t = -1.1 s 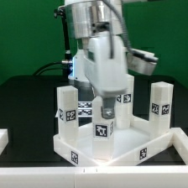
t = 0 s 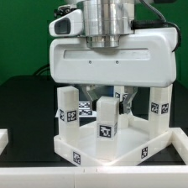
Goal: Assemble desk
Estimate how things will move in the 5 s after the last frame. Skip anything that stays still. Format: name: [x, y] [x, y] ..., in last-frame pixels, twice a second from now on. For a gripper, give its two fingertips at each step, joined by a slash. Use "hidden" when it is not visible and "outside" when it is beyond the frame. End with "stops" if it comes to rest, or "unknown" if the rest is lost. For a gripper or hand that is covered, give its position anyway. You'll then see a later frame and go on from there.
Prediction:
white desk leg: [107, 129] [105, 129] [105, 130] [106, 130] [106, 130] [107, 130] [108, 130] [111, 130] [115, 130] [118, 130] [118, 130]
gripper: [97, 110]/[123, 113] [98, 109]/[105, 112] [103, 110]/[104, 114] [108, 111]/[129, 117] [97, 113]/[132, 115] [89, 114]/[129, 113] [100, 114]/[118, 114] [109, 111]/[120, 114] [111, 112]/[118, 116] [124, 113]/[119, 117] [117, 112]/[127, 120]

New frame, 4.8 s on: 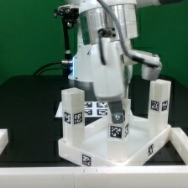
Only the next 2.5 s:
white desk leg: [118, 130] [118, 130] [118, 130] [114, 129] [94, 126] [86, 128]
white desk top with attached legs: [115, 132] [115, 132] [115, 132] [115, 132] [117, 131] [120, 135]
gripper: [122, 112]/[119, 120] [113, 112]/[133, 119] [101, 111]/[137, 116] [111, 112]/[126, 115] [90, 107]/[93, 113] [84, 107]/[84, 113]

